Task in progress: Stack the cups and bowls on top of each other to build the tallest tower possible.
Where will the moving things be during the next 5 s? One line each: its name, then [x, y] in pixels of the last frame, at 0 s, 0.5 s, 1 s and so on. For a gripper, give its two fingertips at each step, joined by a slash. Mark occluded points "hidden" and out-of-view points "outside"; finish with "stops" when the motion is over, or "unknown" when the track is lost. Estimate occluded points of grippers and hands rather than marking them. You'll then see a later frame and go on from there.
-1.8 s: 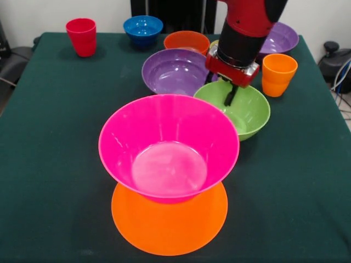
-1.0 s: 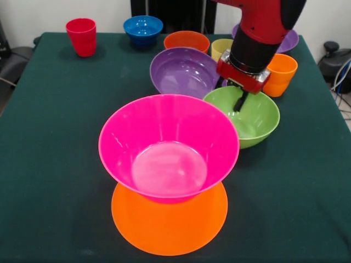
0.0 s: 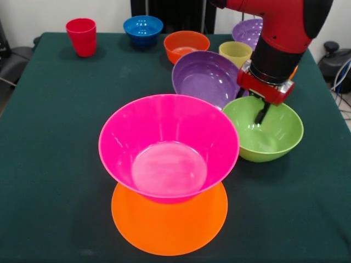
green bowl: [262, 129] [270, 133] [279, 137] [291, 143] [301, 148] [304, 152] [308, 154] stops
shallow purple bowl: [210, 82] [218, 85] [231, 89] [244, 93] [255, 96] [258, 98] [258, 103] stops
gripper: [255, 122]/[239, 113] [262, 125]/[245, 115] [273, 132]/[257, 122] [288, 140]/[272, 128] [294, 145]/[277, 133] [299, 147]/[282, 135] [303, 146]/[286, 134] [305, 128]/[287, 116] [287, 85]/[268, 73] [218, 32]/[205, 21] [186, 18]/[177, 7]

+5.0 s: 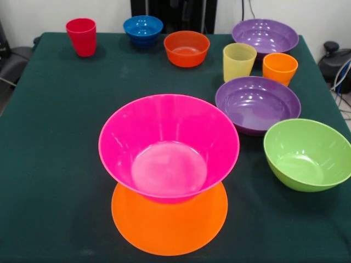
small orange bowl: [187, 49] [187, 49] [187, 49] [187, 49] [186, 49] [184, 48] [184, 48] [181, 48] [172, 50] [155, 57] [125, 71]
gripper: [184, 19]/[175, 8] [180, 24]/[172, 14] [176, 35]/[167, 27] [181, 45]/[171, 37] [186, 54]/[177, 46] [188, 56]/[178, 49] [187, 56]/[176, 50] [185, 57]/[174, 51] [176, 59]/[165, 53] [156, 67]/[145, 60] [127, 84]/[115, 77]

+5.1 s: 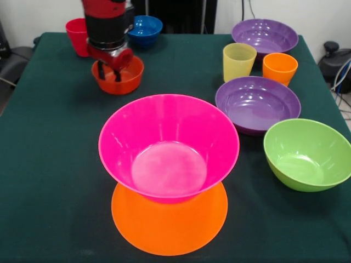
small orange bowl: [118, 74] [89, 99] [86, 104] stops
small blue bowl: [143, 31] [143, 31] [143, 31] [143, 31] [143, 31] [143, 31] [144, 31] [148, 30] [155, 30] [145, 36] [145, 36]
gripper: [121, 88]/[109, 81] [86, 111]/[74, 104] [80, 106]/[66, 99] [95, 65]/[80, 58] [119, 42]/[104, 36] [147, 24]/[134, 18] [160, 16]/[147, 11] [173, 27]/[161, 23] [183, 29]/[171, 24] [185, 27]/[174, 22] [178, 27]/[167, 22]

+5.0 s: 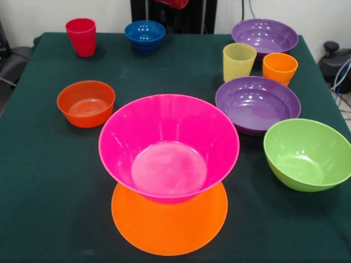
small blue bowl: [145, 36] [143, 37] [143, 37] [143, 37] [143, 37] [143, 37] [143, 37] [144, 38] [141, 42] [137, 44] [120, 55]
gripper: [178, 27]/[167, 22] [168, 28]/[157, 23] [169, 28]/[157, 23] [168, 26]/[156, 20] [172, 28]/[160, 23] [177, 37]/[164, 32] [173, 43]/[161, 38] [165, 47]/[156, 43] [162, 47]/[162, 47] [157, 51]/[157, 51] [133, 60]/[133, 60]

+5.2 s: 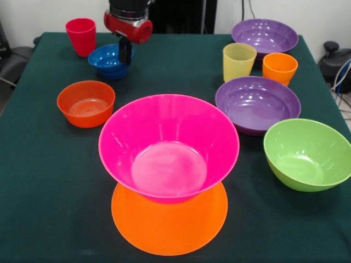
shallow purple bowl: [258, 106] [258, 106] [258, 106] [258, 106] [258, 106] [258, 106] [258, 106] [258, 106] [259, 106] [260, 106] [263, 101]
small blue bowl: [111, 61] [106, 68] [109, 71] [113, 72] stops
gripper: [126, 63]/[126, 63] [122, 67]/[122, 67] [128, 69]/[116, 63] [136, 56]/[123, 48] [160, 51]/[144, 44] [206, 57]/[188, 52] [230, 75]/[213, 71] [243, 89]/[226, 85] [243, 93]/[229, 90] [234, 94]/[232, 93] [233, 88]/[232, 88]

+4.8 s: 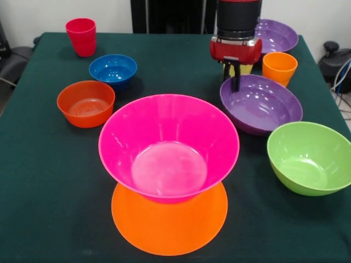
shallow purple bowl: [261, 105] [268, 90] [275, 73] [281, 68] [286, 81] [283, 89] [259, 98] [211, 102] [178, 109] [182, 116] [192, 124]
orange cup: [279, 73] [278, 67] hidden hidden hidden hidden hidden [271, 69] stops
gripper: [233, 91]/[232, 91] [234, 78]/[234, 78] [240, 60]/[240, 60] [241, 55]/[241, 55] [238, 68]/[238, 68] [232, 72]/[232, 72] [215, 80]/[215, 80] [157, 86]/[157, 86] [132, 94]/[132, 94] [140, 102]/[140, 102] [150, 109]/[150, 109]

